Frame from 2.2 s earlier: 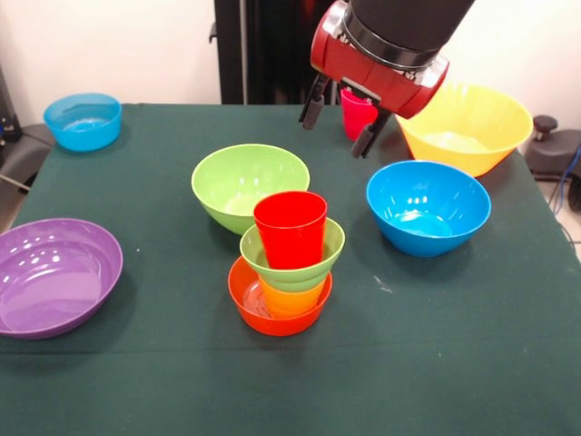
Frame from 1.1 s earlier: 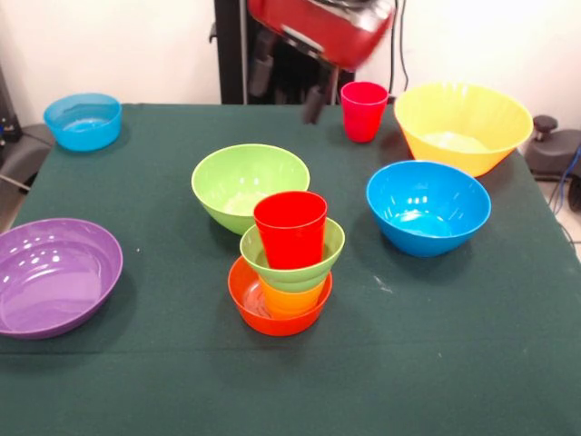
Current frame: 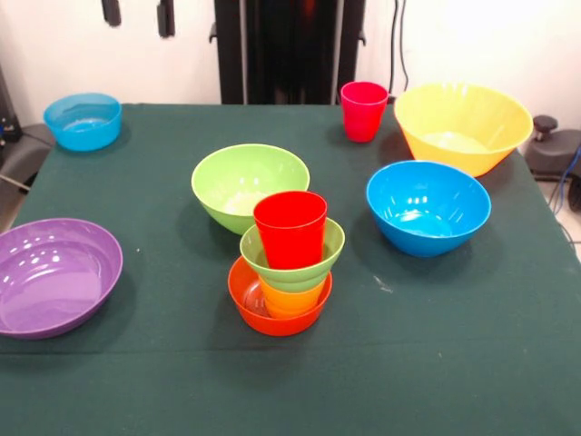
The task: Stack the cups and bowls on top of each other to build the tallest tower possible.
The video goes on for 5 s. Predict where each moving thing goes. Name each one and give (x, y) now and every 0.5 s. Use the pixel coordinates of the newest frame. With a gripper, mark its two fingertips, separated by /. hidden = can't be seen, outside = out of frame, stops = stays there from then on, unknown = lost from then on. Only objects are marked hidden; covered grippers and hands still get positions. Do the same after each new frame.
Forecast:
gripper: (164, 28)/(125, 20) (194, 49)/(153, 44) (221, 131)/(182, 131) (223, 173)/(189, 174) (246, 195)/(211, 201) (254, 187)/(221, 200) (246, 178)/(211, 191) (205, 175)/(169, 186) (154, 181)/(118, 191) (173, 205)/(141, 216) (191, 223)/(161, 235)

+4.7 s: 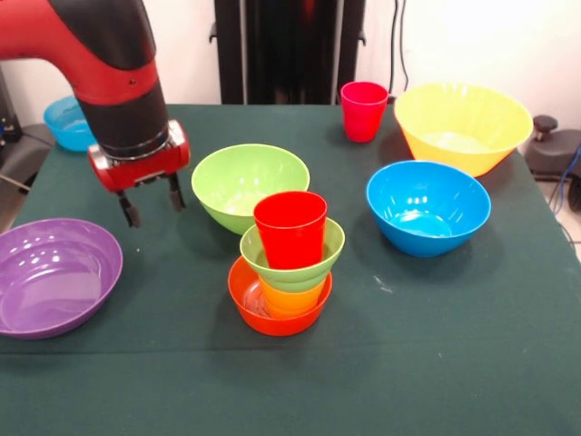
gripper: (178, 210)/(147, 221) (193, 223)/(162, 235) (193, 222)/(162, 234) (181, 214)/(148, 226) (169, 216)/(135, 227) (178, 220)/(144, 232) (193, 227)/(161, 240) (197, 230)/(166, 243) (181, 212)/(148, 225) (147, 201)/(110, 213) (119, 222)/(81, 237)

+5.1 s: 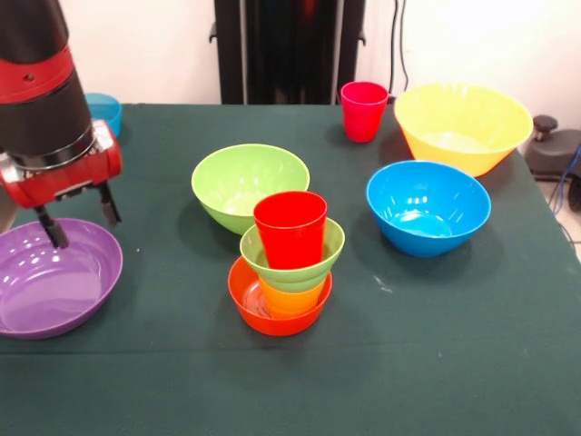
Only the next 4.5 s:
purple shallow bowl: (45, 279) (45, 279) (57, 272) (66, 269) (65, 267) (50, 277) stops
gripper: (116, 226)/(79, 241) (137, 255)/(104, 272) (165, 265)/(135, 283) (164, 265)/(134, 282) (163, 268)/(133, 285) (146, 266)/(114, 283) (107, 251)/(69, 267) (81, 245)/(39, 260) (62, 241)/(24, 254) (64, 237)/(27, 249)

